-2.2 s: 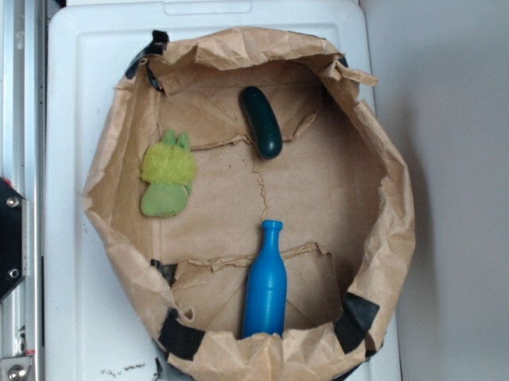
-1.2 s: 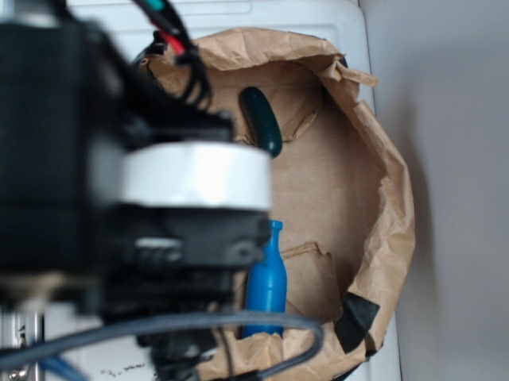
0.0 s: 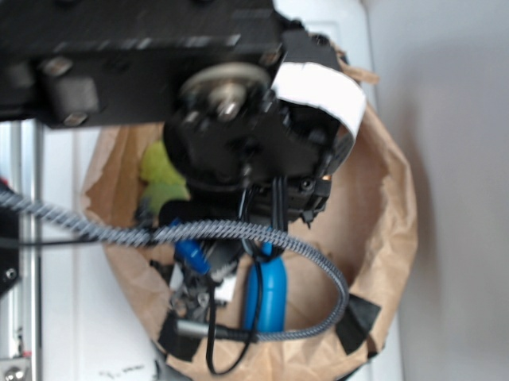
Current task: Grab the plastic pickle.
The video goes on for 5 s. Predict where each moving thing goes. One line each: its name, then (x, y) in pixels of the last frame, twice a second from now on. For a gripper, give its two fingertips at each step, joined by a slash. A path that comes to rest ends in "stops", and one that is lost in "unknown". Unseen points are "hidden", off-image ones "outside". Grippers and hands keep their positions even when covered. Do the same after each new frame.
black robot gripper: (227, 202)/(270, 143) (270, 183)/(317, 130) (298, 176)/(350, 127) (297, 158)/(347, 112) (279, 149)/(329, 106) (235, 154)/(287, 114) (224, 159)/(276, 119) (244, 159)/(295, 119) (249, 155)/(302, 113) (235, 153)/(288, 111) (225, 152)/(278, 114)

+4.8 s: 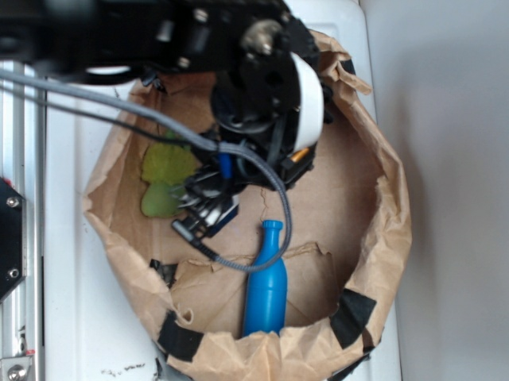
black robot gripper: (219, 155)/(272, 115) (235, 149)/(286, 111) (251, 143)/(301, 107) (249, 143)/(299, 105) (247, 143)/(298, 103) (263, 123)/(316, 87) (261, 119)/(314, 86) (252, 122)/(304, 90) (242, 126)/(294, 94) (237, 137)/(288, 107) (236, 143)/(288, 115)

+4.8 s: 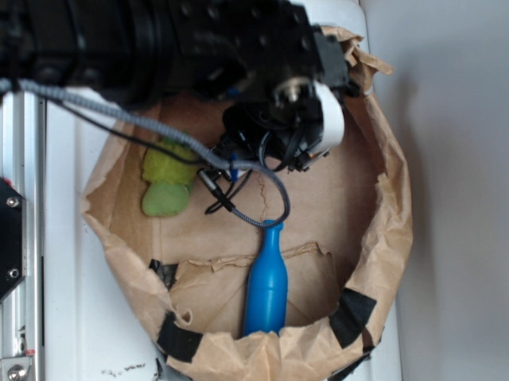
dark green plastic pickle: hidden hidden hidden hidden hidden (254, 110) (277, 137) (271, 151) (258, 155) stops
blue plastic bottle: (267, 289) (268, 289) (268, 289) (269, 289) (269, 289) (270, 289) (275, 284) (289, 282) stops
black robot gripper: (235, 147)/(286, 119) (237, 136)/(289, 109) (240, 126)/(292, 98) (242, 115)/(295, 88) (241, 114)/(295, 87) (239, 115)/(293, 89) (241, 122)/(294, 94) (237, 122)/(288, 94) (243, 117)/(290, 87) (243, 113)/(290, 82) (229, 123)/(280, 92)

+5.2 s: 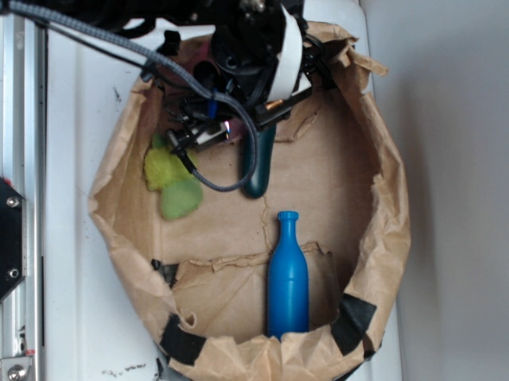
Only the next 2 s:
black robot gripper: (223, 129)/(274, 97) (235, 160)/(286, 132) (232, 175)/(283, 151) (234, 179)/(281, 156) (235, 181)/(280, 159)

